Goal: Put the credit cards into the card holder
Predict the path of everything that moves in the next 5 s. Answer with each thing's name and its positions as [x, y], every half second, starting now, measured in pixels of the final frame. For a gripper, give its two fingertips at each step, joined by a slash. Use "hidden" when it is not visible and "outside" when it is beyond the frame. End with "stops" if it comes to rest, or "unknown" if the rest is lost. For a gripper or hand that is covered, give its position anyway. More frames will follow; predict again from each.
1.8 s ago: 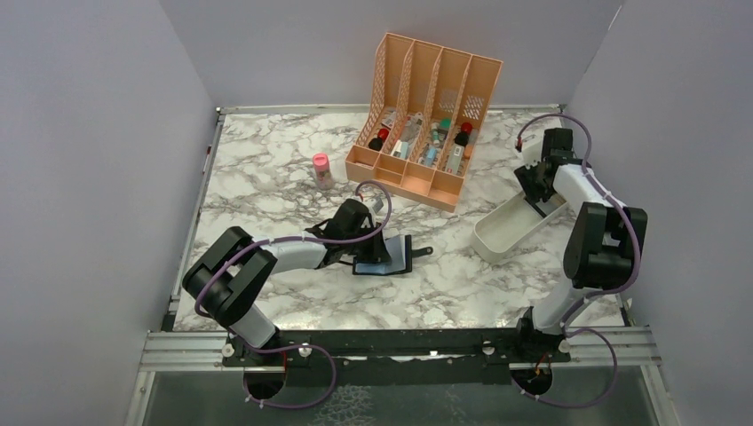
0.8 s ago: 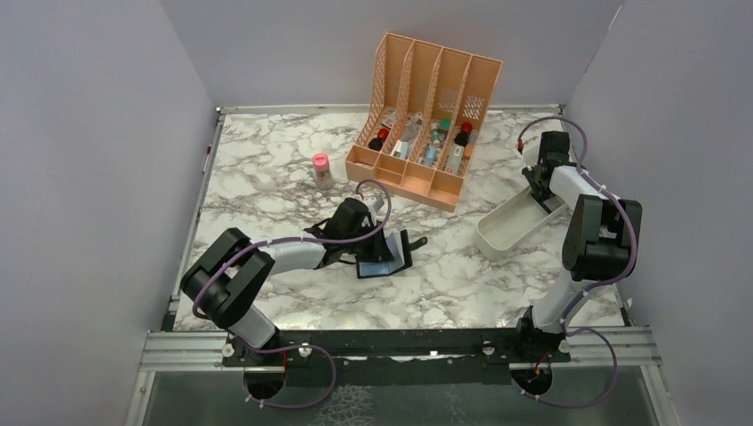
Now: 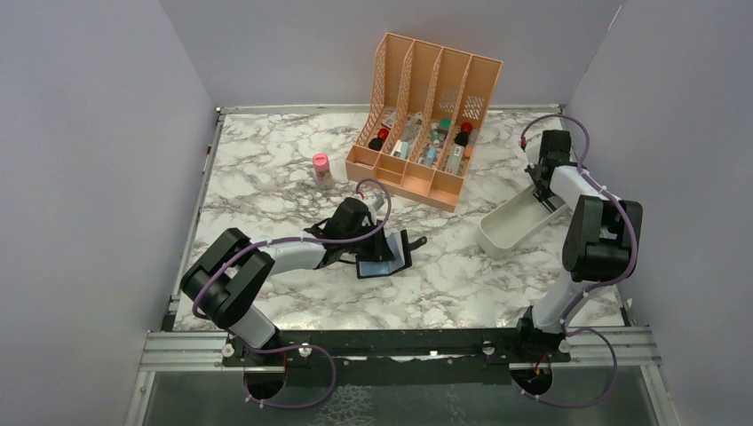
grey credit card with black stripe: [542, 202] [542, 199] [542, 194] [539, 177] [486, 173] [451, 204] [423, 244] [405, 266] [404, 264] [400, 258] [395, 251]
robot's left gripper: [392, 257]/[394, 257] [392, 257]/[394, 257] [392, 258]/[394, 258] [391, 260]/[393, 260] [392, 254]/[395, 254] [395, 242]/[399, 242] [398, 238]/[401, 237] [392, 228]/[396, 228] [360, 248]/[368, 247] [355, 259]/[360, 259] [355, 257]/[357, 257]
robot's right gripper: [553, 193]/[557, 191] [557, 187]/[560, 186] [552, 184]/[552, 184] [539, 164]/[539, 164] [490, 165]/[490, 165] [431, 217]/[431, 217] [406, 256]/[406, 256] [408, 263]/[408, 263] [407, 259]/[407, 259] [398, 248]/[398, 248] [396, 246]/[396, 246]

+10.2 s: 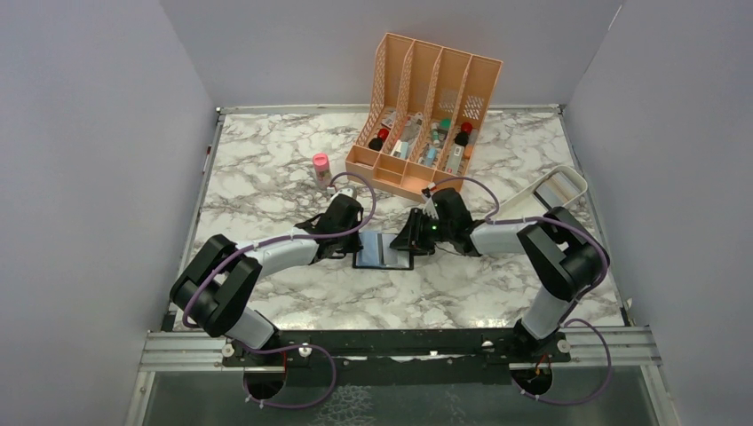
robot's left gripper: [357, 244]/[360, 244] [358, 244]/[360, 244] [359, 244]/[361, 244] [359, 245]/[362, 245] [358, 248]/[361, 248] [360, 245]/[362, 244] [365, 244]/[366, 244] [364, 247]/[368, 247] [367, 246]/[372, 245] [370, 245]/[375, 244] [379, 240]/[384, 240]

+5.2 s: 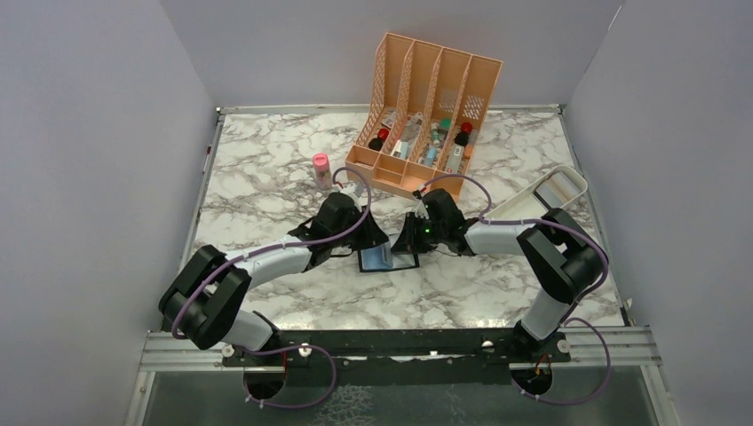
robot's left gripper: [383, 239]/[387, 238] [387, 238]/[391, 237] [387, 237]/[393, 236] [391, 237]/[397, 236] [394, 239]/[402, 239] [389, 239]/[398, 239] [379, 237]/[393, 241] [370, 234]/[394, 246] stops
robot's right gripper: [392, 251]/[394, 251] [393, 250]/[396, 250] [407, 240]/[412, 240] [441, 199]/[450, 198] [485, 179]/[495, 176] [533, 185]/[546, 181] [541, 198]/[556, 193] [549, 193]/[566, 186] [549, 192]/[565, 184] [550, 196]/[564, 189] [555, 193]/[565, 188]

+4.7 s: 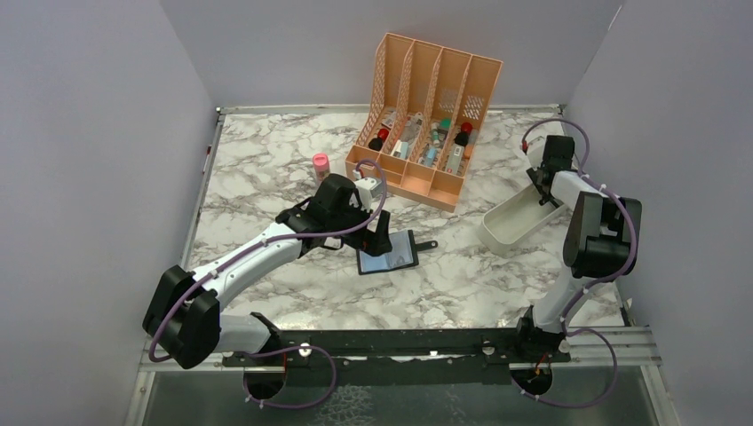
grey credit card with black stripe: [547, 199] [548, 197] [549, 195] [549, 192] [542, 189] [532, 186] [500, 165] [449, 178] [415, 219] [395, 244] [397, 246]
robot's left gripper: [366, 235]/[391, 248] [366, 234]/[391, 247] [366, 233]/[391, 246] [365, 231]/[390, 244] [365, 230]/[390, 244] [365, 230]/[390, 243] [358, 225]/[385, 237] [350, 223]/[377, 230] [360, 245]/[370, 245] [362, 251]/[363, 251] [361, 254]/[362, 255]
robot's right gripper: [554, 194]/[566, 188] [555, 191]/[565, 186] [555, 189]/[565, 185] [557, 186]/[566, 182] [554, 181]/[555, 180] [541, 182]/[541, 182] [503, 146]/[503, 146] [450, 177]/[450, 177] [409, 227]/[409, 227] [392, 239]/[392, 239] [394, 241]/[394, 241]

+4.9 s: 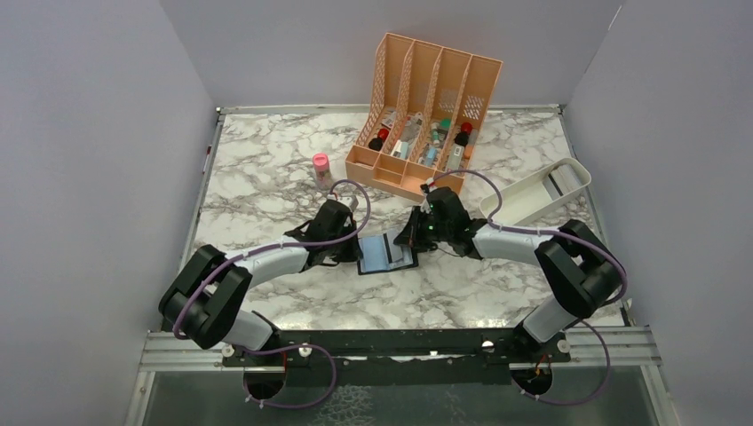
grey credit card with black stripe: [397, 246] [397, 248] [397, 249] [397, 251] [394, 252] [393, 252] [389, 253] stops
robot's right gripper: [395, 242]/[395, 242] [394, 243]/[394, 243] [396, 248]/[396, 248] [396, 249]/[396, 249] [396, 249]/[396, 249] [392, 248]/[396, 249] [388, 252]/[391, 252] [385, 254]/[389, 254] [381, 258]/[386, 259] stops

